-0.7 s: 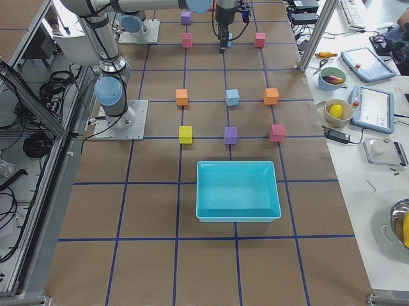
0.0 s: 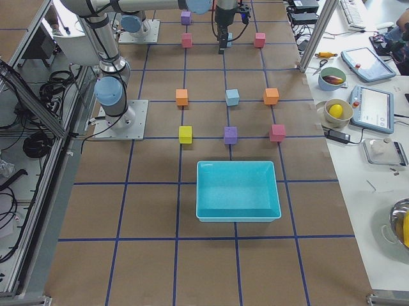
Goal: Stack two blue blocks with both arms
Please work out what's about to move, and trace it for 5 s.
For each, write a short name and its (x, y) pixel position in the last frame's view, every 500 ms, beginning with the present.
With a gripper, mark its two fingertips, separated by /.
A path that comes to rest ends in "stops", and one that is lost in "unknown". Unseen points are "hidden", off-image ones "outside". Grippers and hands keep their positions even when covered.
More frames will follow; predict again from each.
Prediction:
light blue block: (232, 98) (232, 98) (232, 98) (232, 98) (232, 98) (232, 98) (233, 97) (236, 94) (242, 83) (248, 72) (251, 65)
robot's left gripper: outside outside outside outside (226, 12)/(226, 21) (225, 24)/(224, 33) (227, 29)/(227, 37) (227, 32)/(226, 41) (227, 34)/(226, 42) (228, 35)/(228, 39) (232, 30)/(232, 35)
robot's right gripper: (220, 41)/(221, 54) (220, 42)/(222, 54) (228, 54)/(230, 67) (240, 71)/(242, 83) (240, 82)/(243, 94) (231, 89)/(234, 101) (229, 92)/(232, 101) (239, 86)/(241, 93) (250, 69)/(250, 76) (252, 60)/(251, 67) (249, 60)/(249, 67)

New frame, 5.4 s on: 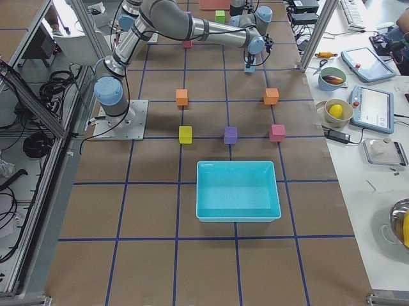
robot's left gripper: (235, 29)/(234, 34) (238, 28)/(238, 33) (240, 28)/(239, 33) (240, 28)/(240, 33) (241, 27)/(241, 32) (245, 31)/(245, 36) (249, 42)/(250, 47) (251, 49)/(252, 55) (249, 54)/(250, 60) (251, 47)/(252, 57) (249, 23)/(248, 32)
robot's right gripper: (249, 60)/(248, 67) (248, 61)/(247, 68) (250, 61)/(250, 67) (250, 61)/(249, 68) (249, 52)/(248, 63) (250, 45)/(249, 57) (234, 46)/(234, 58) (218, 47)/(218, 59) (223, 46)/(223, 59) stops

